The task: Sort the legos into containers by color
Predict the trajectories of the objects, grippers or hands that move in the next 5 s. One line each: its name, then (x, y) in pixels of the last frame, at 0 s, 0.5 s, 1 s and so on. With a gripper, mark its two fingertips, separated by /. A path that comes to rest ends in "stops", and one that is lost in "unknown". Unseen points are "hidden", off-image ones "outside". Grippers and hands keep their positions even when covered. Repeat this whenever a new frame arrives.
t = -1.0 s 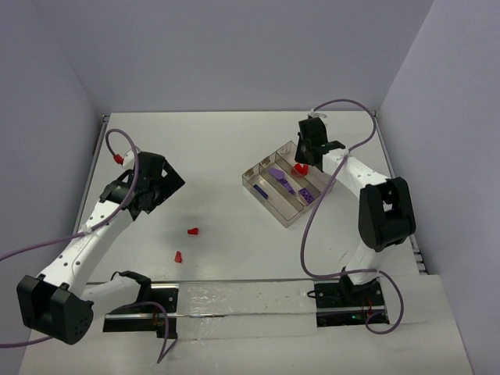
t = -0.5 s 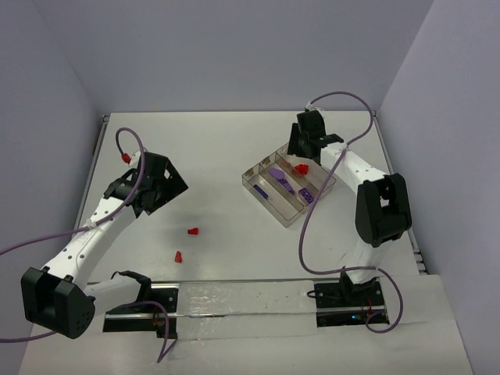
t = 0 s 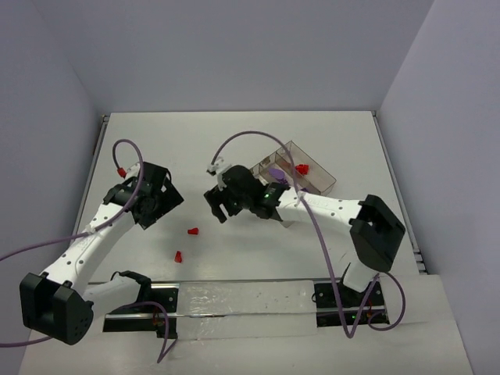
small red lego: (193, 231) (193, 231) hidden (193, 231) hidden (271, 159) (303, 167) (314, 180) stops
left gripper: (145, 228)/(183, 201) (138, 219)/(174, 188) (135, 216)/(171, 183) (134, 216)/(170, 182) (133, 215)/(169, 181) (132, 215)/(168, 181) (133, 218)/(170, 185) (141, 237)/(176, 206) (162, 264)/(195, 239) (165, 267)/(198, 242) (171, 263)/(198, 243)
right gripper: (222, 222)/(235, 213) (197, 227)/(217, 234) (183, 228)/(206, 242) (187, 224)/(204, 236) (212, 213)/(222, 221) (271, 162)/(277, 172) (302, 169)/(308, 176) (308, 174)/(321, 178) stops

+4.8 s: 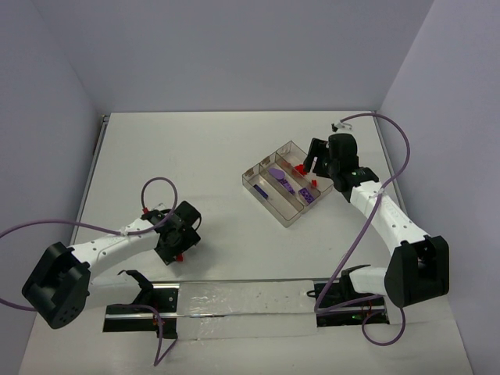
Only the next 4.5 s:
small red lego: (180, 256) (185, 253) hidden (188, 248) (203, 227) hidden hidden hidden (316, 176) (316, 176)
left gripper: (168, 264)/(198, 242) (176, 262)/(200, 245) (178, 260)/(205, 242) (180, 256)/(199, 243) (195, 232)/(209, 224) (235, 198)/(248, 194) (284, 163)/(294, 161) (297, 163)/(306, 161) (298, 165)/(313, 162) (279, 153)/(295, 150)
right gripper: (305, 170)/(320, 175) (305, 170)/(320, 175) (305, 170)/(320, 175) (305, 170)/(320, 175) (308, 171)/(322, 176) (315, 175)/(330, 182) (324, 180)/(340, 189) (325, 184)/(341, 194) (324, 185)/(341, 195) (330, 183)/(345, 193)

